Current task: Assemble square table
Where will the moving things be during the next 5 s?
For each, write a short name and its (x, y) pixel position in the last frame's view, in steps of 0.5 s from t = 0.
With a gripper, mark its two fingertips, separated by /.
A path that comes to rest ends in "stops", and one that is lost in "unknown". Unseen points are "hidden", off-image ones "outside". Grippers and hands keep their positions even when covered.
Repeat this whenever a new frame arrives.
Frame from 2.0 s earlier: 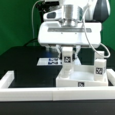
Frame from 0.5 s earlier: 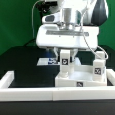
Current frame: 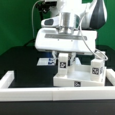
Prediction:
white table leg: (63, 66) (63, 68) (62, 67) (62, 67) (62, 67) (62, 67) (62, 67) (63, 67) (64, 67) (66, 67) (70, 67)
white square tabletop: (81, 76) (81, 76) (81, 76) (81, 76) (81, 76) (81, 76) (81, 76) (81, 76) (82, 76) (83, 75) (86, 74)
white table leg: (97, 72) (97, 72) (97, 72) (97, 72) (97, 72) (97, 72) (97, 72) (97, 71) (98, 71) (100, 70) (104, 68)
white table leg: (100, 63) (100, 63) (100, 63) (100, 63) (100, 63) (100, 63) (100, 63) (100, 63) (99, 62) (99, 62) (97, 60)
gripper: (58, 65)/(67, 65) (58, 66)/(67, 67) (54, 66)/(71, 68) (53, 65)/(72, 67) (51, 55)/(72, 56) (51, 62)/(71, 61) (54, 64)/(73, 63) (59, 64)/(69, 63) (60, 64)/(68, 64) (63, 64)/(70, 64) (69, 64)/(73, 65)

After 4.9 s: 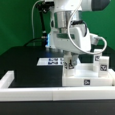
gripper: (68, 64)/(72, 65) (69, 63)/(74, 66) (64, 63)/(79, 65) (63, 64)/(82, 64) (62, 64)/(82, 63) (64, 63)/(78, 63) (66, 63)/(75, 63) (66, 63)/(74, 64) (66, 63)/(71, 64) (66, 63)/(70, 65) (60, 63)/(75, 65)

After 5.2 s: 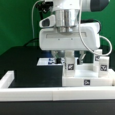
white table leg: (97, 60) (97, 60) (97, 60) (97, 60) (96, 60) stops
gripper: (60, 64)/(77, 65) (59, 65)/(79, 64) (63, 65)/(74, 64) (64, 64)/(72, 65) (69, 64)/(74, 65) (70, 64)/(73, 66) (65, 64)/(76, 67) (61, 65)/(79, 66) (61, 66)/(81, 66) (61, 65)/(78, 65) (65, 65)/(74, 65)

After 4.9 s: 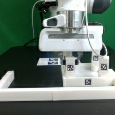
white table leg: (70, 68) (71, 68) (71, 68) (71, 69) (71, 69) (71, 69) (71, 69) (71, 69) (71, 69) (69, 69) (65, 70)
white square tabletop: (86, 74) (85, 74) (85, 74) (85, 74) (85, 74) (85, 74) (85, 74) (85, 74) (85, 75) (85, 75) (83, 77)
white table leg: (104, 68) (104, 67) (104, 67) (104, 67) (104, 67) (104, 67) (104, 67) (104, 67) (104, 68) (104, 69) (100, 72)
white table leg: (95, 60) (94, 60) (94, 60) (94, 60) (94, 60) (94, 60) (94, 60) (94, 60) (94, 60) (98, 61) (100, 63)
white table leg: (68, 61) (67, 61) (66, 61) (66, 61) (66, 61) (66, 61) (66, 61) (66, 61) (67, 61) (70, 61) (70, 61)
gripper: (65, 65)/(74, 65) (66, 65)/(74, 66) (67, 65)/(73, 66) (69, 65)/(72, 67) (64, 64)/(78, 67) (62, 64)/(81, 65) (60, 64)/(80, 65) (61, 65)/(80, 65) (66, 65)/(75, 65) (65, 65)/(74, 66) (61, 65)/(69, 66)

